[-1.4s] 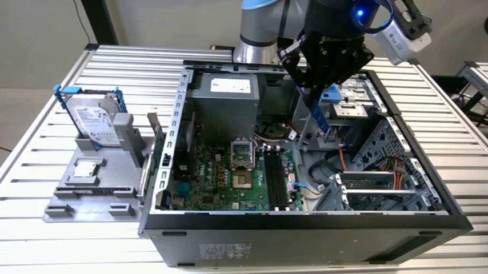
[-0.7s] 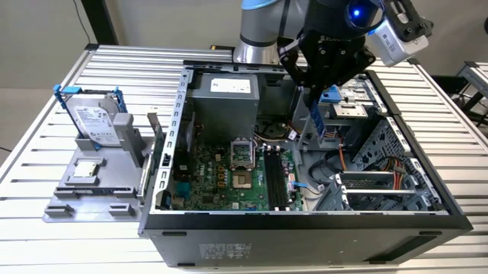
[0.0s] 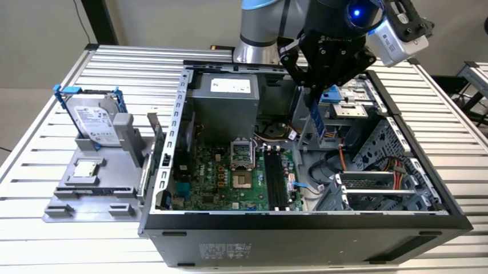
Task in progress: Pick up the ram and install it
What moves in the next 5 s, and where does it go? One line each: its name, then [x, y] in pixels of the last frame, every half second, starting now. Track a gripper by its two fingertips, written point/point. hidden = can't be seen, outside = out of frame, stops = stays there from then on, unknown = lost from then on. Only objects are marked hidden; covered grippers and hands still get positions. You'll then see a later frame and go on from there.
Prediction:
blue RAM stick: [312, 107] [314, 108] [316, 110] [316, 110] [316, 110] [316, 111] [313, 115] [311, 118] [309, 122] [307, 126] [305, 129]
gripper: [311, 104]/[311, 104] [313, 105]/[313, 105] [314, 107]/[314, 107] [314, 107]/[314, 107] [314, 107]/[314, 107] [313, 108]/[313, 108] [312, 112]/[312, 112] [310, 116]/[310, 116] [308, 120]/[308, 120] [305, 123]/[305, 123] [303, 126]/[303, 126]

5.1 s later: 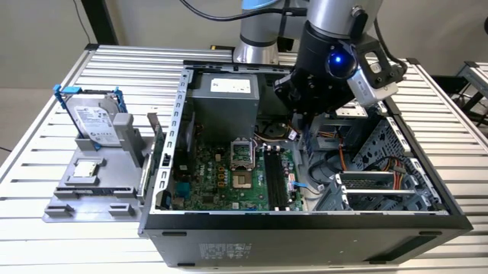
blue RAM stick: [304, 130] [302, 133] [301, 137] [300, 140] [299, 143] [298, 146] [296, 150] [295, 153] [294, 156] [293, 159] [292, 162]
gripper: [303, 127]/[303, 127] [301, 130]/[301, 130] [299, 133]/[299, 133] [298, 135]/[298, 135] [297, 138]/[297, 138] [296, 141]/[296, 141] [295, 145]/[295, 145] [294, 149]/[294, 149] [293, 152]/[293, 152] [292, 156]/[292, 156] [290, 158]/[290, 158]

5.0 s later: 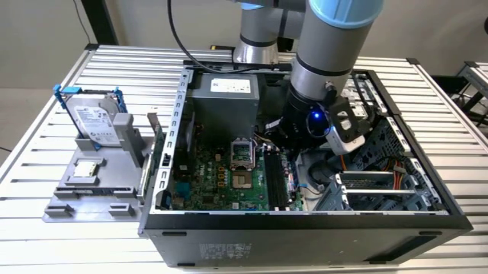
blue RAM stick: [292, 162] [292, 164] [291, 166] [290, 168] [289, 170] [287, 172] stops
gripper: [290, 158]/[290, 158] [290, 159]/[290, 159] [290, 162]/[290, 162] [289, 165]/[289, 165] [287, 166]/[287, 166] [286, 167]/[286, 167] stops

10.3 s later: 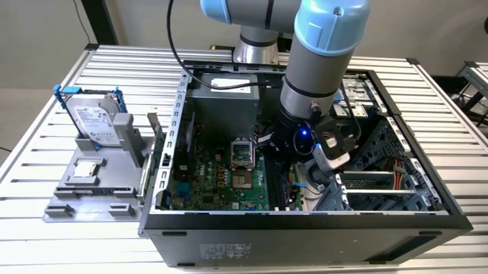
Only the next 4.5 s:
gripper: [283, 170]/[283, 170] [282, 170]/[282, 170] [282, 171]/[282, 171] [281, 172]/[281, 172] [281, 172]/[281, 172] [281, 172]/[281, 172] [281, 172]/[281, 172] [281, 172]/[281, 172] [303, 169]/[262, 168] [305, 164]/[264, 162]

